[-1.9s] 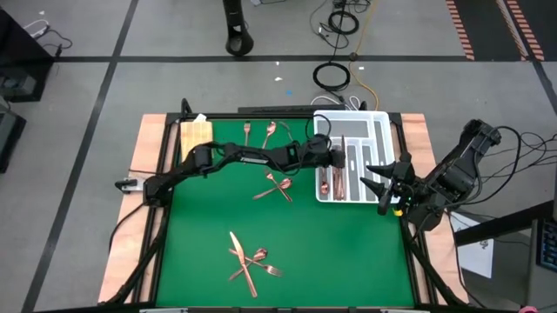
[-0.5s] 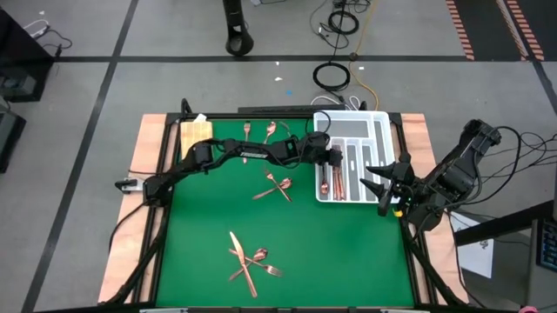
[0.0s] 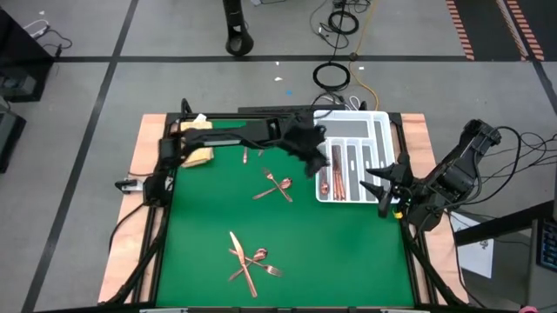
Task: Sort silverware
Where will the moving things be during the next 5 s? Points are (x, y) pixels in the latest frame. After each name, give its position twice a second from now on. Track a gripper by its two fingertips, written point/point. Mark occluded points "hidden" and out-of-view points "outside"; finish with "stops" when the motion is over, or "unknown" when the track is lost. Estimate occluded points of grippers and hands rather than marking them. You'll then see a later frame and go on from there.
robot's left gripper: (326, 161)/(327, 166) (265, 183)/(266, 189) (246, 243)/(247, 250) (222, 266)/(220, 274) (218, 263)/(218, 271) (215, 264)/(216, 271) (210, 268)/(210, 275) (222, 259)/(223, 266) (220, 256)/(221, 263) (212, 252)/(214, 258) (183, 265)/(184, 272)
robot's right gripper: (360, 182)/(365, 171) (356, 190)/(361, 179) (340, 204)/(344, 193) (296, 228)/(300, 217) (262, 254)/(266, 241) (246, 278)/(251, 267) (247, 281)/(253, 271) (243, 269)/(249, 259) (239, 251)/(243, 240) (236, 246)/(242, 231) (234, 248)/(241, 232)

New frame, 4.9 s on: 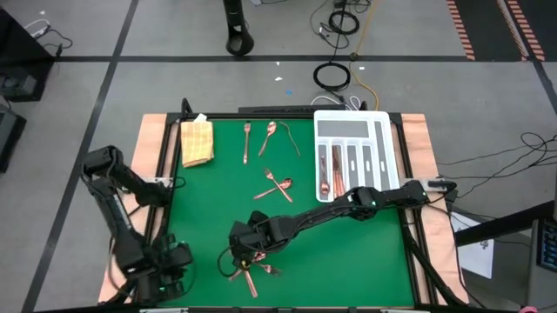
copper knife: (244, 264) (244, 264) (245, 265) (252, 263) (264, 252) (268, 248) (275, 241) (287, 224) hidden hidden hidden
copper fork: (257, 263) (257, 263) (257, 263) (258, 262) (267, 249) (273, 239) stops
copper spoon: (249, 264) (249, 264) (249, 264) (250, 264) (260, 254) (267, 247) stops
robot's left gripper: (184, 265)/(186, 272) (183, 265)/(184, 272) (185, 264)/(186, 271) (186, 264)/(188, 271) (187, 263)/(188, 269) (188, 260)/(189, 267) (190, 260)/(191, 267) (190, 260)/(191, 267) (190, 260)/(191, 267) (212, 237)/(214, 244) (256, 226)/(258, 235)
robot's right gripper: (235, 248)/(243, 232) (232, 243)/(240, 228) (234, 245)/(243, 231) (243, 241)/(248, 233) (247, 236)/(247, 236) (243, 235)/(243, 235) (253, 221)/(253, 221) (271, 210)/(271, 210) (293, 207)/(293, 207) stops

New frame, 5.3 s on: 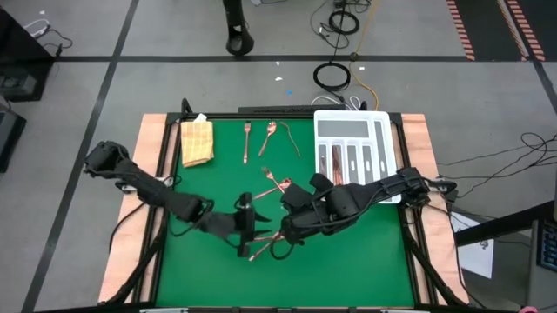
copper knife: hidden hidden hidden hidden hidden (288, 189) (304, 163) (339, 160) (343, 165) (340, 171) (339, 172)
robot's left gripper: (273, 222)/(273, 231) (281, 211)/(280, 219) (284, 210)/(282, 219) (291, 209)/(289, 216) (290, 209)/(290, 211) (294, 200)/(294, 201) (315, 167)/(315, 168) (349, 160)/(349, 161) (343, 174)/(344, 175) (339, 175)/(343, 177) (342, 166)/(346, 166)
robot's right gripper: (293, 203)/(293, 203) (293, 204)/(293, 204) (286, 205)/(286, 205) (282, 205)/(282, 205) (283, 199)/(283, 199) (304, 185)/(313, 174) (317, 194)/(325, 184) (330, 208)/(337, 195) (337, 204)/(344, 191) stops

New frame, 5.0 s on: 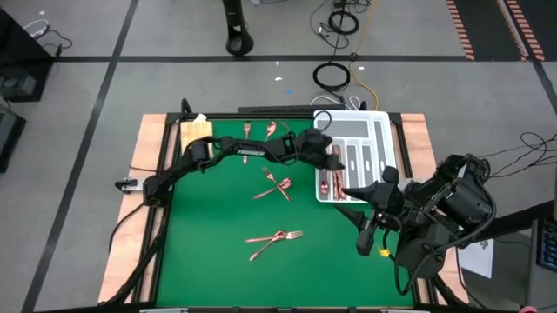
copper fork: (278, 184) (278, 184) (278, 184) (278, 186) (279, 187) (280, 189) (317, 173) (351, 170) (354, 173) stops
copper spoon: (273, 189) (273, 189) (273, 189) (274, 190) (274, 191) (275, 192) (279, 199) stops
robot's left gripper: (342, 166)/(346, 166) (306, 155)/(300, 156) (191, 98)/(186, 106) (141, 103)/(139, 110) (145, 110)/(144, 118) (155, 114)/(155, 122) (155, 114)/(155, 122) (155, 113)/(155, 121) (153, 107)/(154, 115) stops
robot's right gripper: (335, 203)/(342, 189) (334, 228)/(338, 214) (275, 219)/(278, 208) (268, 175)/(274, 168) (272, 186)/(278, 179) (276, 188)/(276, 188) (309, 161)/(309, 161) (352, 165)/(352, 165) (354, 165)/(354, 165) (349, 166)/(355, 166) (332, 144)/(340, 143)

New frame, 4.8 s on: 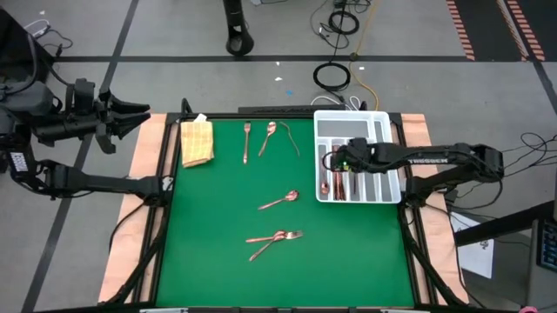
copper fork: (291, 137) (291, 137) (291, 137) (291, 137) (291, 135) (291, 134) (318, 126) (351, 131) (359, 153) (357, 161) (356, 168)
robot's right gripper: (342, 162)/(351, 161) (303, 120)/(312, 116) (287, 123)/(295, 118) (288, 137)/(295, 133) (296, 147)/(299, 144) (298, 147)/(298, 147) (311, 121)/(311, 121) (354, 139)/(354, 139) (356, 169)/(356, 169) (352, 179)/(352, 179) (355, 179)/(355, 179)

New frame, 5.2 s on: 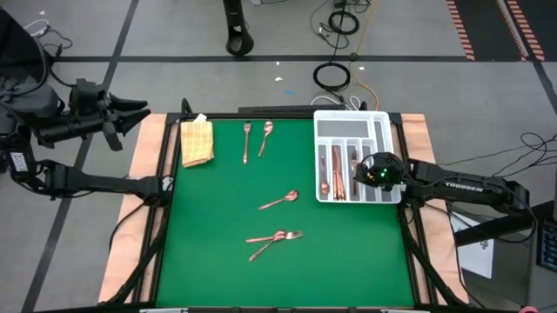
copper spoon: (279, 200) (279, 200) (279, 200) (279, 200) (279, 200) (279, 200) (279, 198) (276, 191) (273, 183) (292, 172) (317, 166)
robot's right gripper: (354, 178)/(356, 179) (346, 163)/(350, 165) (323, 126)/(327, 122) (294, 191)/(296, 182) (293, 191)/(298, 180) (293, 192)/(298, 182) (293, 197)/(298, 188) (297, 195)/(297, 195) (286, 187)/(286, 186) (319, 161)/(319, 161) (337, 176)/(337, 176)

